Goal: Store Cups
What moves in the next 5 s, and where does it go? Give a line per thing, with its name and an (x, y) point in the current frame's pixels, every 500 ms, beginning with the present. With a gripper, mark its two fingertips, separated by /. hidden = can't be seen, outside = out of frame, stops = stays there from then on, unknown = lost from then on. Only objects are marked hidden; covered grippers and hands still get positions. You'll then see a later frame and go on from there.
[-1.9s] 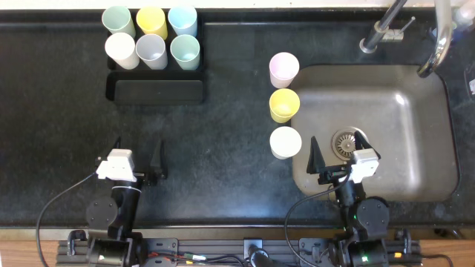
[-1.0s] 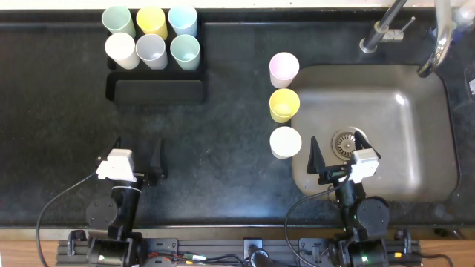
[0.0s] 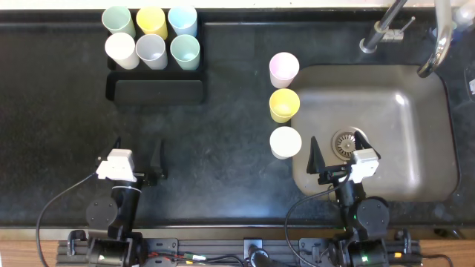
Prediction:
pink cup: (284, 70) (284, 70) (284, 70) (284, 70) (284, 70) (284, 70) (284, 70) (284, 70) (277, 58) (220, 27) (97, 60)
robot's left gripper: (119, 135)/(158, 137) (119, 135)/(158, 137) (119, 134)/(158, 136) (115, 82)/(158, 81) (203, 47)/(247, 47) (244, 65)/(282, 64) (252, 62)/(286, 61) (260, 62)/(280, 61) (270, 60)/(270, 60) outside (73, 68)/(73, 68)

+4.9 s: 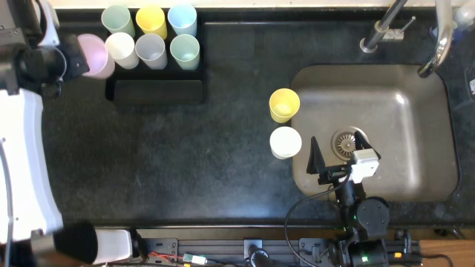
pink cup: (94, 56) (107, 74) (111, 72) (115, 75) (119, 79) stops
yellow cup: (284, 105) (284, 105) (284, 105) (284, 105) (284, 105) (284, 105) (284, 105) (284, 105) (280, 101) (275, 96) (221, 78)
robot's left gripper: (71, 58)/(71, 58) (85, 73)/(86, 73) (90, 71)/(90, 71) (104, 74)/(107, 73) (93, 80)/(120, 70) (106, 23)/(155, 16) (230, 75)/(272, 77) (251, 100)/(289, 103) (254, 106)/(287, 107) (270, 107)/(270, 107) (200, 59)/(201, 58)

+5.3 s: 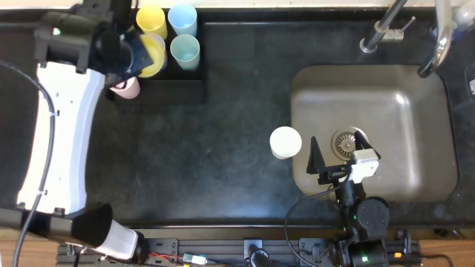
yellow cup: (146, 56) (136, 79) (142, 76) (148, 73) (150, 74) (150, 77) (151, 81) stops
robot's left gripper: (129, 65)/(130, 65) (131, 91)/(131, 91) (145, 85)/(145, 84) (151, 82)/(152, 81) (152, 86)/(152, 86) (151, 88)/(151, 88) (152, 92)/(152, 89) (148, 102)/(151, 80) (126, 96)/(134, 53) (83, 15)/outside (83, 93)/(128, 94)

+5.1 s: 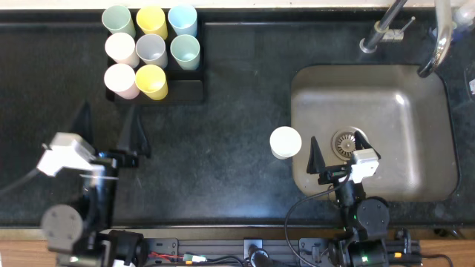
white cup: (285, 142) (285, 142) (285, 142) (285, 142) (285, 142) (285, 142) (285, 142) (285, 142) (285, 142) (285, 142) (266, 130)
robot's left gripper: (87, 100)/(132, 104) (122, 131)/(160, 135) stops
robot's right gripper: (316, 138)/(357, 133) (316, 138)/(357, 133) (316, 138)/(357, 133) (316, 138)/(357, 133) (316, 138)/(357, 133) (317, 138)/(358, 133) (323, 124)/(368, 118) (302, 146)/(342, 142) (297, 148)/(333, 147) (295, 144)/(331, 141) (306, 140)/(307, 140)

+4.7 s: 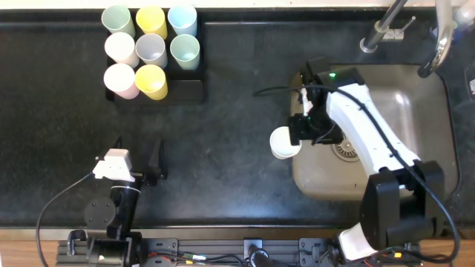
white cup: (285, 142) (254, 121) (222, 100) (191, 79) (186, 84) (188, 87) (189, 85) (189, 83) stops
robot's right gripper: (298, 145)/(324, 142) (301, 117)/(302, 117) (246, 56)/(246, 56) (209, 81)/(210, 80) (205, 87)/(205, 87) (206, 89)/(207, 88) (208, 85)/(208, 85) (211, 83)/(212, 83) (208, 82)/(214, 80) (195, 77)/(224, 67) (291, 31)/(342, 21)

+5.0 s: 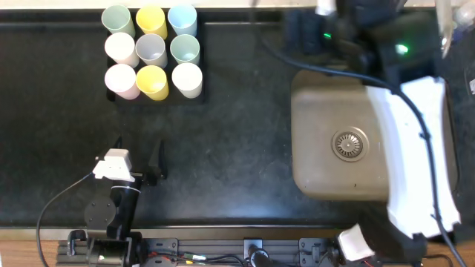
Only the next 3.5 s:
robot's right gripper: (291, 31)/(342, 21) (328, 98)/(376, 90) (328, 119)/(377, 112) (323, 135)/(369, 129) (318, 138)/(360, 133) stops

